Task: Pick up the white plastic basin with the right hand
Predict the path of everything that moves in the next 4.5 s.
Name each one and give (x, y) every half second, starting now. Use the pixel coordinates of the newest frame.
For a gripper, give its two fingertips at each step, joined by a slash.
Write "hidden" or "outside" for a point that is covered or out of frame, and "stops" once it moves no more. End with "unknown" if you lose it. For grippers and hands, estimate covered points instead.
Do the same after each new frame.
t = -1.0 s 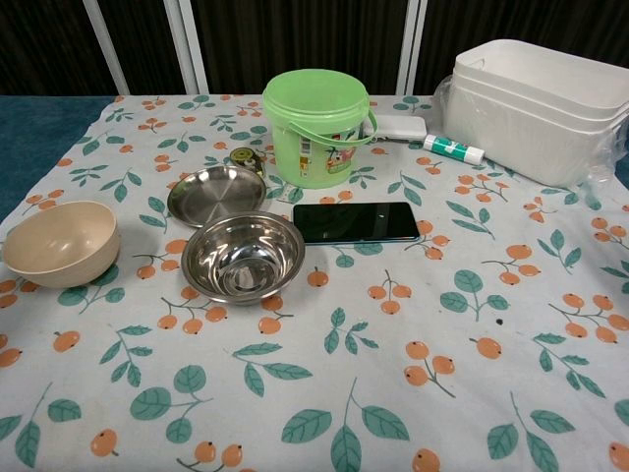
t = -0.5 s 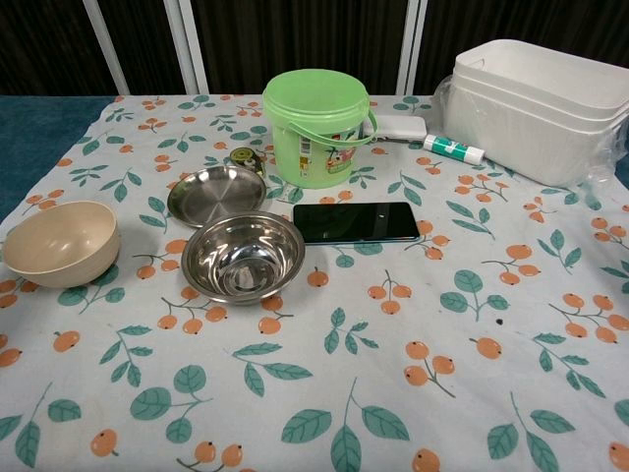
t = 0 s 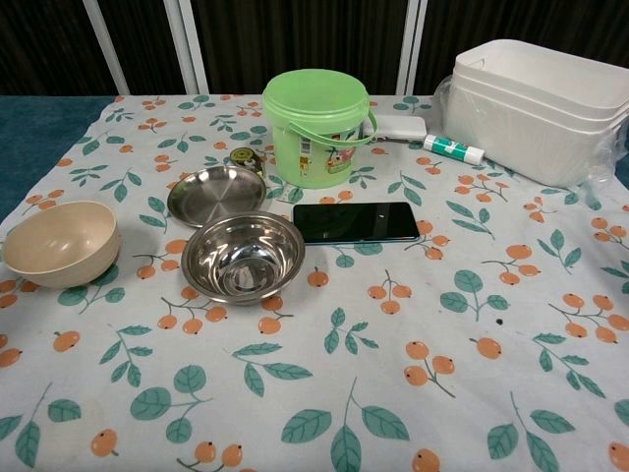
stacked white plastic basins: (538, 112) (538, 112) (538, 112) (538, 112) (538, 112) (538, 112) (538, 112) (542, 111) (534, 106) (541, 51)
right gripper: outside outside outside (590, 152)/(554, 50) (541, 134)/(521, 47) (546, 138)/(535, 74) (537, 141)/(536, 86) (540, 121)/(544, 82) (541, 104)/(546, 60) (579, 50)/(591, 8)

